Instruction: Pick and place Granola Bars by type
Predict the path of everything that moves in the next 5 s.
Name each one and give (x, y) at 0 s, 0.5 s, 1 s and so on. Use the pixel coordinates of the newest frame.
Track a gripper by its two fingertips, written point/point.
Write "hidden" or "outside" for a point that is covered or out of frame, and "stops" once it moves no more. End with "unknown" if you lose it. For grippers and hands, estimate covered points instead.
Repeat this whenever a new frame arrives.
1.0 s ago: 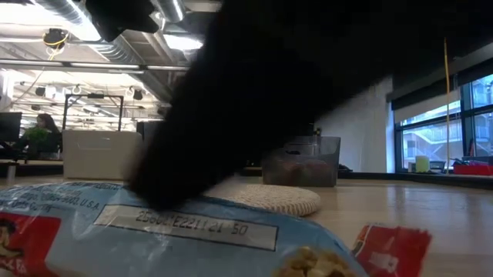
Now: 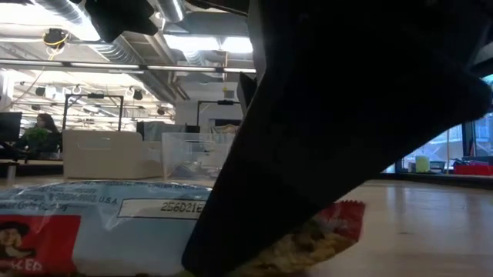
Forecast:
blue Quaker granola bar: (135, 229) (201, 229) (262, 229) (262, 229) (262, 229) (270, 224) (287, 116) (299, 39) (300, 88) (299, 118) (298, 139)
robot's left gripper: (156, 31)/(151, 15) (157, 30)/(152, 14) (156, 30)/(151, 14) (154, 29)/(149, 12) (155, 29)/(149, 12) (155, 29)/(149, 12) (154, 30)/(149, 13) (152, 29)/(147, 11) stops
robot's right gripper: outside/(220, 270) (214, 71)/(219, 104) outside (339, 155)/(314, 165) (342, 154)/(286, 163) outside/(298, 249) (336, 247)/(319, 237) (290, 41)/(293, 46) (299, 90)/(305, 91) (288, 145)/(295, 146) (286, 147)/(300, 149)

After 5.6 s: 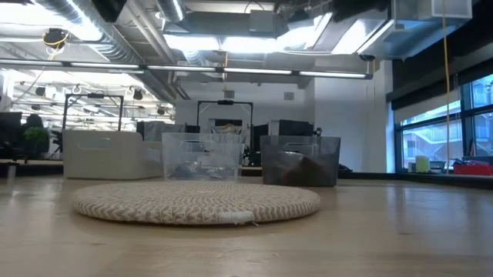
robot's left gripper: outside outside (132, 30)/(126, 14) (128, 48)/(123, 34) (130, 58)/(126, 45) (131, 62)/(128, 50) stops
robot's right gripper: (322, 11)/(325, 23) (375, 7)/(365, 32) outside/(397, 26) (436, 2)/(410, 29) (439, 10)/(413, 34) (430, 32)/(409, 52) (430, 37)/(409, 57) stops

